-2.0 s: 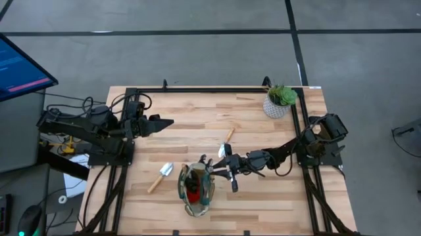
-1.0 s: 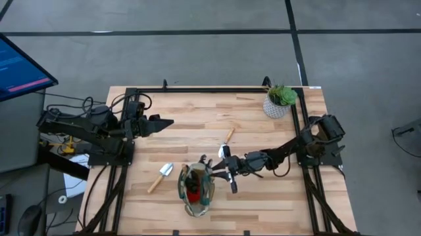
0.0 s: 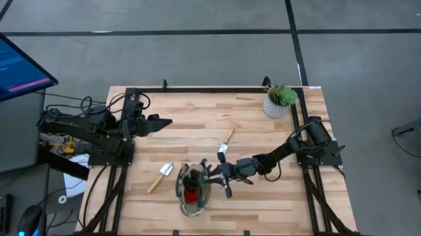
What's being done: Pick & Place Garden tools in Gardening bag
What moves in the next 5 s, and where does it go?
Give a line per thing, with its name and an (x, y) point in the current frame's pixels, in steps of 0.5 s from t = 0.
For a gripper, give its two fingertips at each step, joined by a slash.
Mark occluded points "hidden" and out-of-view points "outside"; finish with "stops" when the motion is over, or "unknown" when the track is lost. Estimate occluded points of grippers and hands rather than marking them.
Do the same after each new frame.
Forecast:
robot's right gripper: (205, 180)/(205, 178) (206, 181)/(205, 174) (211, 185)/(209, 174) (218, 174)/(216, 162) (212, 173)/(212, 172) (211, 174)/(211, 172) (214, 168)/(214, 167) (243, 119)/(249, 115) (230, 133)/(237, 131) (227, 136)/(234, 134) (227, 135)/(234, 135)

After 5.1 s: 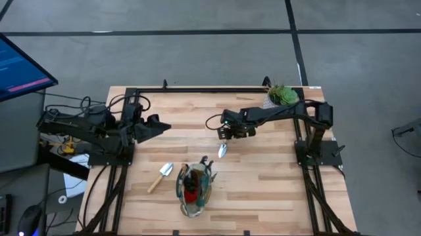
narrow trowel with wooden handle: (226, 143) (225, 145) (226, 145) (232, 145) (233, 145) (234, 145) (238, 146) (237, 136) (229, 164) (206, 184) (205, 192)
robot's left gripper: (169, 127)/(163, 131) (169, 131)/(161, 136) (168, 133)/(160, 138) (168, 133)/(160, 137) (168, 133)/(160, 137) (168, 133)/(160, 137) (168, 133)/(160, 137) (168, 133)/(160, 137) (168, 128)/(161, 133) (167, 127)/(159, 132) (164, 130)/(155, 134)
robot's right gripper: (227, 137)/(234, 136) (224, 134)/(230, 133) (231, 135)/(237, 133) (235, 134)/(242, 132) (233, 135)/(240, 133) (234, 138)/(240, 137) (237, 139)/(238, 138) (228, 130)/(230, 129) (227, 160)/(228, 157) (203, 191)/(203, 188) (202, 194)/(202, 190)

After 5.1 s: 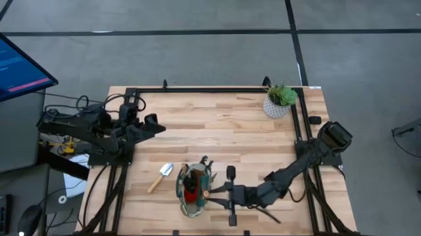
narrow trowel with wooden handle: (206, 193) (207, 184) (206, 185) (205, 186) (205, 186) (205, 188) (206, 189) (209, 190) stops
robot's left gripper: (164, 129)/(155, 134) (163, 129)/(154, 134) (163, 129)/(154, 133) (163, 128)/(153, 133) (163, 128)/(153, 133) (163, 128)/(153, 133) (163, 128)/(153, 133) (163, 128)/(153, 133) (165, 145)/(157, 148) (156, 170)/(157, 172) (144, 175)/(151, 178)
robot's right gripper: (204, 196)/(204, 192) (207, 186)/(207, 183) (204, 187)/(204, 183) (204, 188)/(204, 185) (204, 188)/(204, 185) (204, 187)/(204, 184) (204, 191)/(204, 187) (204, 194)/(205, 183) (221, 183)/(222, 169) (236, 177)/(238, 163) (237, 179)/(239, 166)

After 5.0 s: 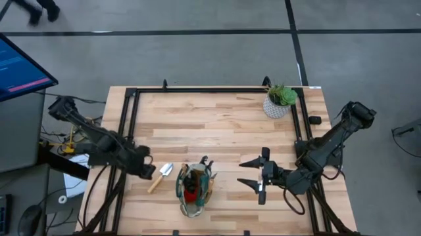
wide trowel with wooden handle: (161, 177) (161, 177) (161, 177) (161, 177) (161, 177) (162, 178) (155, 182) (155, 189) (170, 197) (176, 182) (174, 173)
robot's left gripper: (144, 175)/(151, 178) (145, 179)/(151, 185) (151, 183)/(157, 187) (145, 182)/(152, 187) (149, 183)/(156, 188) (149, 184)/(152, 187) (148, 193)/(149, 193) (144, 201)/(145, 200) (167, 212)/(167, 212) (174, 194)/(175, 194) (172, 182)/(172, 182)
robot's right gripper: (237, 179)/(239, 166) (237, 180)/(239, 167) (239, 184)/(240, 171) (240, 184)/(241, 171) (240, 184)/(241, 171) (240, 187)/(241, 174) (241, 187)/(241, 175) (241, 190)/(242, 180) (241, 190)/(242, 180) (227, 178)/(227, 167) (186, 181)/(186, 166)

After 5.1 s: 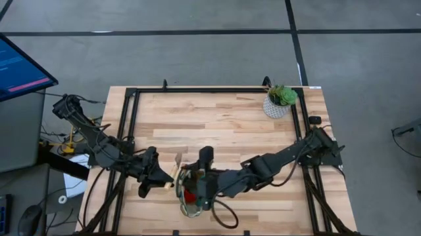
wide trowel with wooden handle: (174, 171) (175, 168) (175, 168) (175, 170) (174, 170) (174, 184) (170, 198) (169, 200) (169, 194) (170, 187) (170, 192)
robot's left gripper: (173, 181)/(173, 181) (173, 179)/(174, 178) (173, 179)/(174, 178) (174, 178)/(174, 177) (174, 175)/(174, 170) (163, 166)/(160, 161) (150, 143)/(147, 143) stops
robot's right gripper: (182, 182)/(182, 167) (175, 181)/(174, 167) (174, 173)/(174, 163) (174, 170)/(174, 167) (173, 171)/(173, 168) (179, 178)/(179, 175) (163, 203)/(163, 199) (164, 198)/(163, 195) (167, 192)/(166, 189) (168, 187)/(167, 185) (168, 191)/(168, 189)

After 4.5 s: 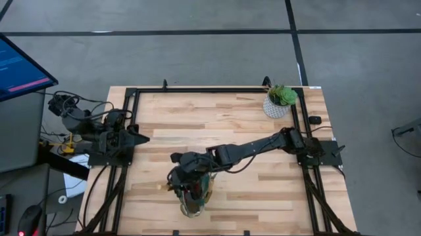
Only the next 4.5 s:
wide trowel with wooden handle: (170, 187) (170, 192) (171, 190) (172, 191) (173, 191) (174, 191) (179, 189) stops
robot's left gripper: (148, 140)/(147, 141) (148, 140)/(147, 141) (148, 140)/(147, 141) (148, 140)/(147, 141) (148, 140)/(147, 140) (149, 139)/(147, 139) (149, 139)/(147, 139) (149, 137)/(148, 138) (143, 123)/(142, 123) (135, 109)/(135, 109)
robot's right gripper: (168, 187)/(167, 185) (168, 191)/(168, 189) (171, 190)/(170, 188) (171, 191)/(170, 188) (173, 193)/(172, 191) (173, 193)/(173, 190) (178, 196)/(177, 189) (185, 184)/(184, 171) (216, 152)/(214, 137) (275, 115)/(276, 104)

